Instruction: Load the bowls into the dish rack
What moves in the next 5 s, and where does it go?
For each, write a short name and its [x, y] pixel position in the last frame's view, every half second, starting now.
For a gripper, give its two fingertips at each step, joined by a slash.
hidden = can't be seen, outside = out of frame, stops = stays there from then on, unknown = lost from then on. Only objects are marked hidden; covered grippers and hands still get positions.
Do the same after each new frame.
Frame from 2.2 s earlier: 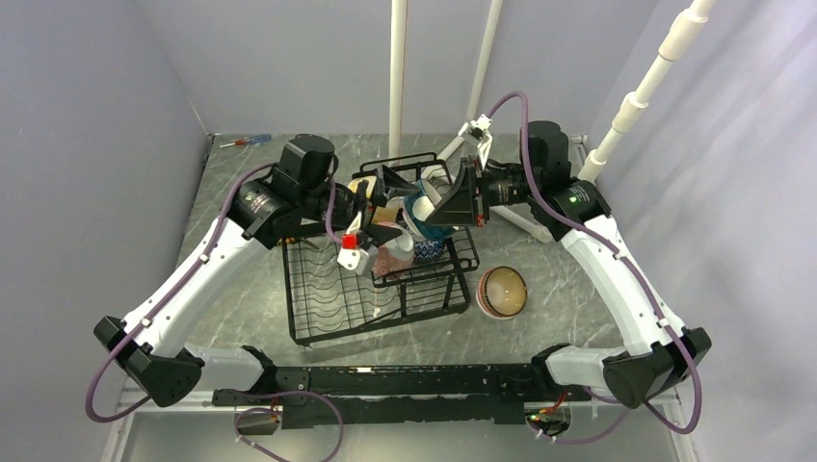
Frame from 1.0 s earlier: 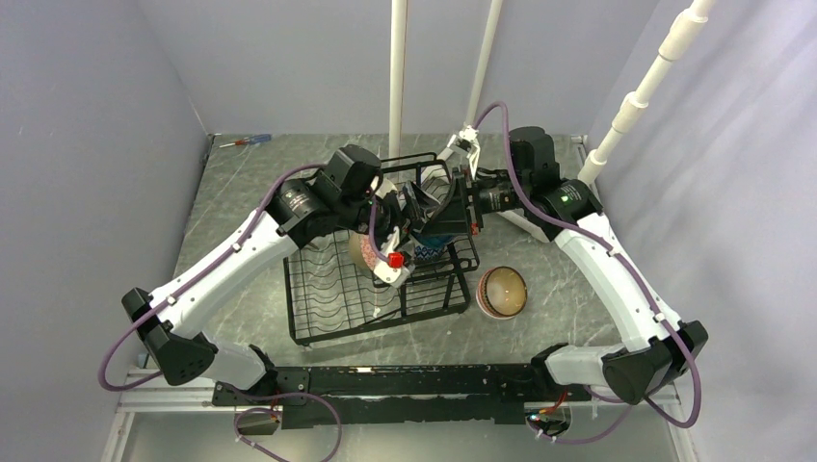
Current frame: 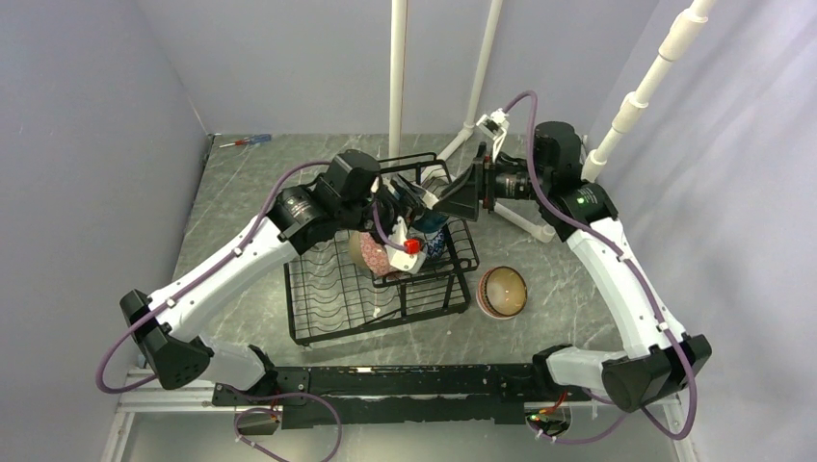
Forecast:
teal and white bowl: [429, 207] [425, 195] [409, 192] [407, 191] [402, 190] [391, 181] [367, 169] [333, 179] [299, 189] [309, 229] [319, 242]
robot's left gripper: [425, 194]/[410, 222] [417, 176]/[412, 209] [395, 176]/[402, 210] [394, 183]/[409, 213] [394, 189]/[414, 207] [382, 181]/[401, 186] [363, 166]/[373, 161] [309, 164]/[315, 152] [293, 197]/[303, 182] [303, 238]/[313, 220] [313, 249]/[324, 231]
robot's right gripper: [432, 207]/[440, 194] [446, 199]/[463, 178] [446, 196]/[464, 176] [443, 197]/[460, 179] [440, 195]/[456, 178] stops

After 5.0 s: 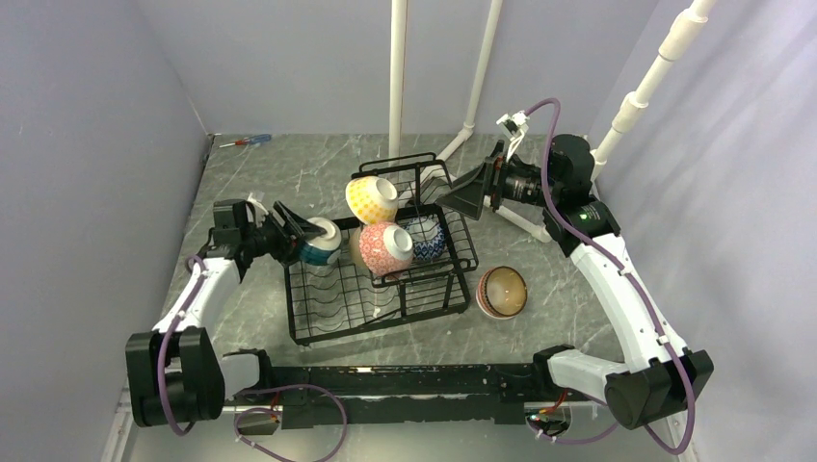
robot's left gripper: [313, 249]/[324, 231] [316, 254]/[330, 238] [317, 257]/[331, 241] [317, 255]/[332, 240] [315, 255]/[331, 240] [310, 261]/[332, 244] [306, 260]/[334, 246] [303, 262]/[334, 252] [305, 259]/[330, 252] [320, 251]/[343, 244] [317, 256]/[343, 247]

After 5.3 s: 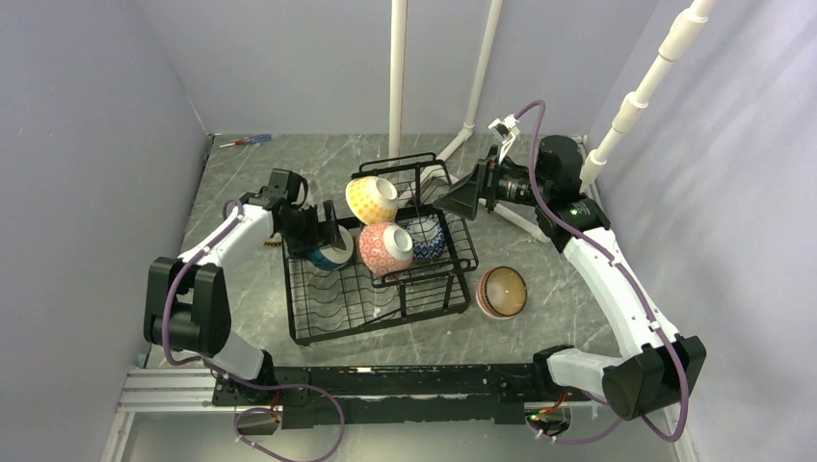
robot's left gripper: [313, 258]/[343, 248] [311, 257]/[344, 251] [311, 258]/[345, 252] [306, 274]/[332, 258] [325, 273]/[344, 254] [315, 279]/[338, 261] [323, 278]/[340, 266] [317, 270]/[334, 261] [300, 247]/[325, 238] [286, 231]/[317, 226] [285, 231]/[317, 228]
robot's right gripper: [435, 201]/[450, 188] [435, 201]/[450, 188] [435, 201]/[450, 188] [435, 201]/[450, 188] [435, 201]/[450, 188] [435, 201]/[450, 188] [435, 201]/[450, 187] [439, 201]/[458, 187] [456, 207]/[484, 195] [479, 226]/[514, 222] [484, 250]/[518, 253]

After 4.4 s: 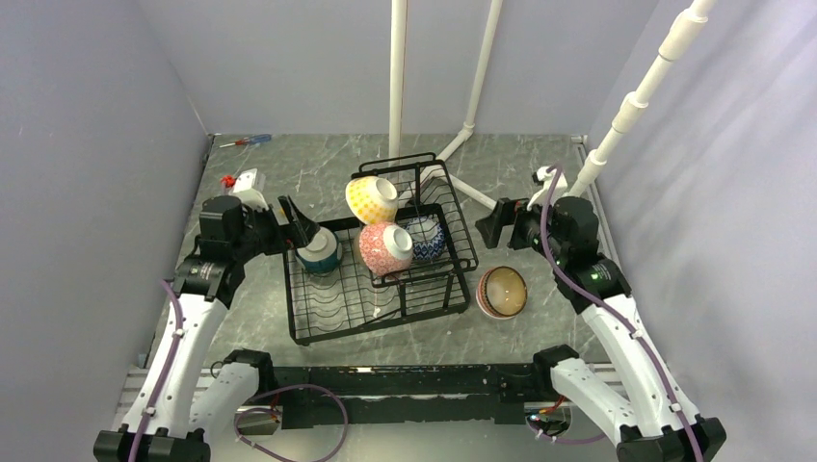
brown patterned bowl: [504, 291] [504, 291] [504, 291] [502, 288] [499, 283] [498, 281] [497, 281] [497, 282] [507, 257] [521, 205] [482, 175]
robot's right gripper: [478, 222]/[513, 216] [485, 246]/[520, 249] [477, 273]/[497, 276] [475, 278]/[484, 280] [482, 276]/[483, 276] [470, 280]/[491, 283] [470, 286]/[483, 287] [479, 280]/[481, 280] [491, 257]/[493, 257] [499, 202]/[502, 202] [452, 161]/[454, 161]

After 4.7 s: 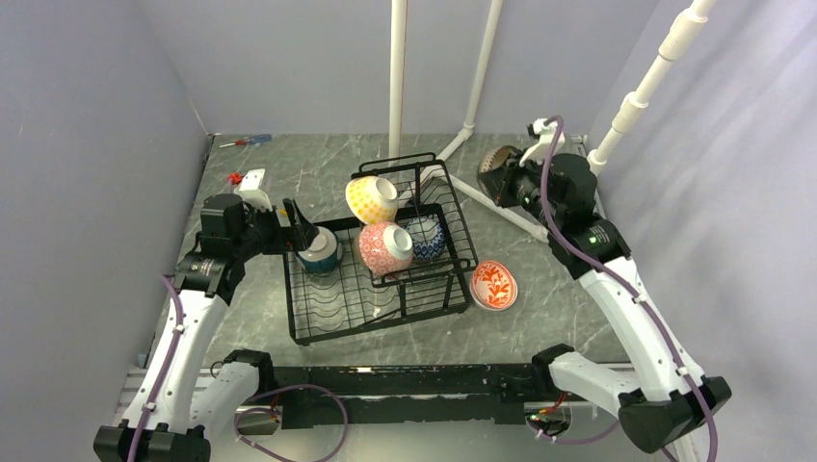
brown patterned bowl: [502, 172] [464, 177] [428, 182] [426, 198] [425, 212] [426, 219] [426, 226] [426, 226] [427, 224] [427, 219] [427, 217]
robot's left gripper: [284, 231]/[317, 229] [293, 223]/[323, 225] [312, 183]/[336, 205] [357, 168]/[366, 209] [381, 175]/[379, 225] [408, 200]/[395, 244] [426, 209]/[407, 246] [435, 212]/[413, 241] [434, 211]/[415, 235] [429, 207]/[411, 231] [425, 202]/[409, 228]
robot's right gripper: [482, 174]/[485, 174] [435, 173]/[436, 172] [428, 195]/[429, 193] [435, 216]/[435, 214] [435, 226]/[434, 224] [433, 228]/[433, 226] [429, 236]/[429, 234] [430, 238]/[430, 236] [430, 234]/[430, 232] [428, 222]/[430, 214] [438, 207]/[452, 183]

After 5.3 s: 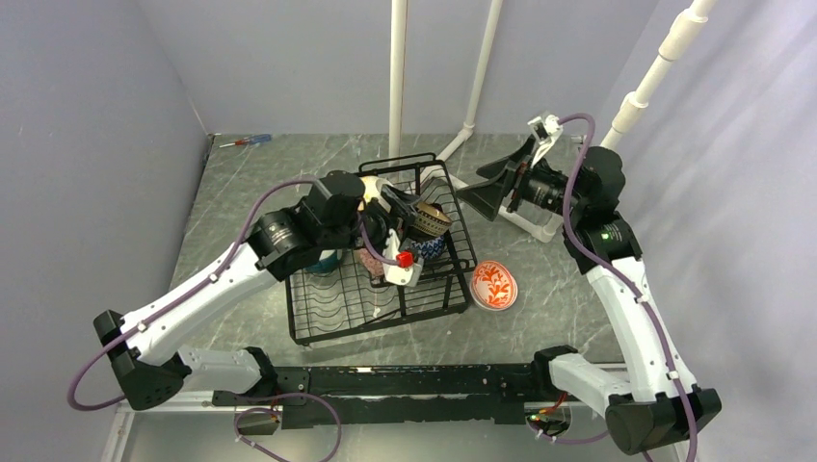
brown patterned bowl: [424, 217] [421, 222] [401, 206] [364, 254] [457, 265] [478, 253] stops
robot's left gripper: [419, 201]/[409, 232] [410, 202]/[414, 239] [385, 193]/[404, 224] [351, 189]/[351, 189] [356, 216]/[358, 217] [329, 215]/[354, 221] [311, 231]/[348, 236] [302, 252]/[339, 251] [295, 176]/[337, 180] [421, 166]/[450, 194] [480, 170]/[501, 203]
robot's right gripper: [456, 191]/[476, 170] [460, 184]/[480, 164] [459, 183]/[479, 165] [455, 186]/[474, 170] [454, 186]/[472, 170] [455, 187]/[477, 173] [474, 202]/[502, 202] [482, 217]/[507, 227] [483, 234]/[506, 247] [483, 247]/[504, 261] [485, 247]/[507, 261]

